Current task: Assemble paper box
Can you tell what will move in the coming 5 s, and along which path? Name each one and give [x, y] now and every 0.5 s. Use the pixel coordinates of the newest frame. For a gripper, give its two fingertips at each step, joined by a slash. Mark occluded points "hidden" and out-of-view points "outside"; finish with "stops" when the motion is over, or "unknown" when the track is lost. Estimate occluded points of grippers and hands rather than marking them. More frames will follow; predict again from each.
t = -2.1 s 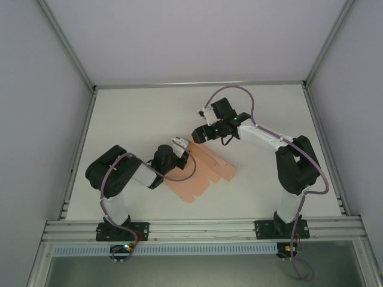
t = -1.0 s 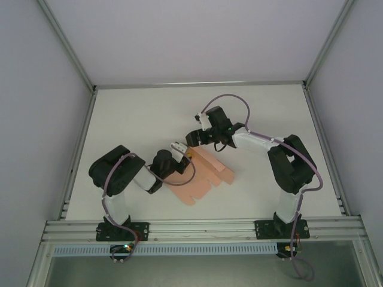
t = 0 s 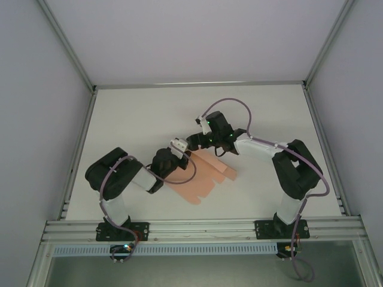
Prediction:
salmon paper box: [197, 172] [192, 156] [190, 156] [192, 154] [194, 151] [193, 149] [192, 149] [191, 145] [191, 147] [191, 149] [191, 151]
robot's left gripper: [190, 145]/[190, 145] [174, 131]/[174, 131] [172, 133]/[173, 133] [173, 131]/[173, 131] [174, 129]/[174, 129] [170, 126]/[171, 126] [169, 127]/[170, 127] [166, 130]/[166, 130] [167, 129]/[168, 129] stops
robot's right gripper: [188, 142]/[202, 136] [217, 133]/[237, 127] [211, 142]/[229, 136] [205, 131]/[222, 132] [222, 129]/[240, 131] [227, 143]/[245, 144] [209, 140]/[226, 136] [206, 133]/[227, 134] [220, 133]/[242, 138] [219, 137]/[237, 126] [217, 128]/[219, 126]

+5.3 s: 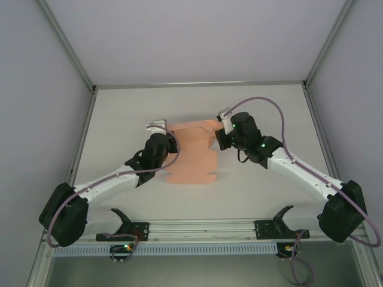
salmon paper box: [191, 152] [191, 153] [190, 153] [189, 154] [187, 156] [185, 157] [183, 158] [183, 158] [190, 155] [197, 151] [197, 153]
robot's left gripper: [170, 131]/[170, 131] [172, 130]/[172, 130] [170, 131]/[171, 131] [170, 132]/[171, 132] [170, 129]/[171, 129] [172, 130]/[173, 130] [172, 131]/[173, 131] [173, 132]/[173, 132] [177, 130]/[177, 130] stops
robot's right gripper: [218, 130]/[219, 129] [217, 130]/[219, 130] [200, 144]/[208, 142] [198, 143]/[216, 139] [243, 126]/[265, 125] [211, 147]/[222, 139] [199, 152]/[208, 144] [199, 157]/[206, 143] [200, 142]/[210, 132] [206, 136]/[219, 128] [209, 139]/[218, 132]

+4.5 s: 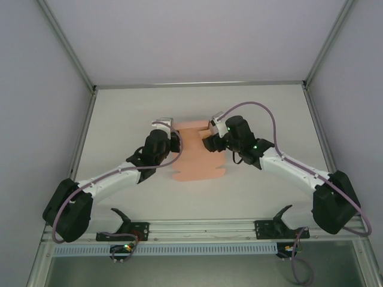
salmon paper box: [197, 151] [197, 153] [199, 150] [199, 152] [198, 154] [198, 155] [196, 155] [197, 153] [200, 149] [203, 146] [203, 149]
robot's right gripper: [206, 137]/[219, 128] [208, 139]/[218, 132] [209, 135]/[217, 131] [215, 132]/[220, 130] [215, 142]/[226, 135] [231, 142]/[240, 135] [212, 146]/[217, 140] [207, 140]/[218, 133] [210, 130]/[217, 127] [213, 127]/[219, 125] [210, 138]/[220, 132]

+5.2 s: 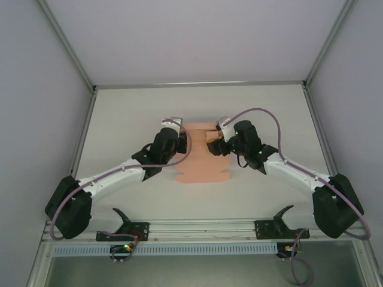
salmon paper box: [202, 152] [204, 151] [210, 148] [211, 148] [209, 151] [206, 152] [206, 150] [210, 148] [214, 148] stops
robot's left gripper: [183, 131]/[184, 131] [185, 130]/[186, 131] [191, 129]/[192, 129] [189, 129]/[190, 129] [189, 128]/[189, 128] [188, 128]/[189, 128] [187, 127]/[188, 128] [187, 129]/[188, 129] [187, 125]/[188, 125] [196, 129]/[197, 129] [193, 128]/[193, 128]
robot's right gripper: [209, 141]/[219, 133] [215, 133]/[221, 130] [227, 127]/[236, 126] [217, 135]/[235, 129] [240, 135]/[260, 128] [230, 143]/[237, 138] [218, 139]/[225, 134] [217, 130]/[224, 127] [221, 127]/[223, 126] [234, 127]/[238, 127] [226, 130]/[237, 127]

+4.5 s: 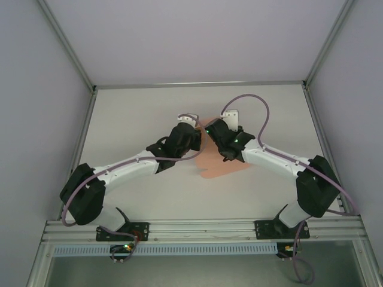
salmon paper box: [218, 148] [215, 149] [212, 150] [210, 152] [209, 152] [209, 148] [211, 148] [212, 148] [214, 145] [217, 141] [215, 142]
robot's right gripper: [234, 127]/[238, 127] [226, 130]/[237, 128] [227, 138]/[243, 129] [238, 140]/[248, 134] [223, 142]/[229, 136] [221, 130]/[225, 129] [227, 122]/[228, 122] [222, 128]/[225, 128] [224, 124]/[224, 124] [230, 119]/[230, 119] [227, 122]/[231, 122]

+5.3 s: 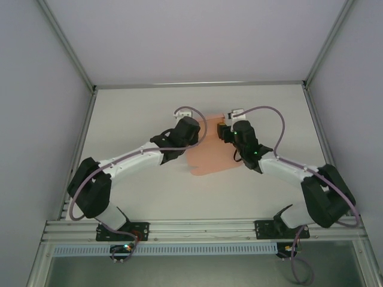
salmon paper box: [211, 145] [208, 146] [205, 147] [205, 147] [194, 145] [200, 150] [205, 151] [211, 155] [215, 157] stops
robot's left gripper: [190, 128]/[190, 128] [185, 131]/[185, 131] [184, 129]/[184, 129] [183, 128]/[183, 128] [179, 125]/[179, 125] [170, 131]/[183, 130] [168, 127]/[188, 127] [141, 133]/[161, 127] [134, 137]/[152, 129] [148, 138]/[165, 134] [189, 125]/[195, 132]
robot's right gripper: [222, 123]/[235, 121] [224, 123]/[241, 119] [215, 123]/[224, 121] [216, 123]/[217, 123] [215, 125]/[215, 125] [217, 127]/[218, 126] [217, 127]/[218, 126] [205, 143]/[205, 142] [196, 160]/[188, 151] [206, 139]/[219, 119] [232, 152]/[248, 145]

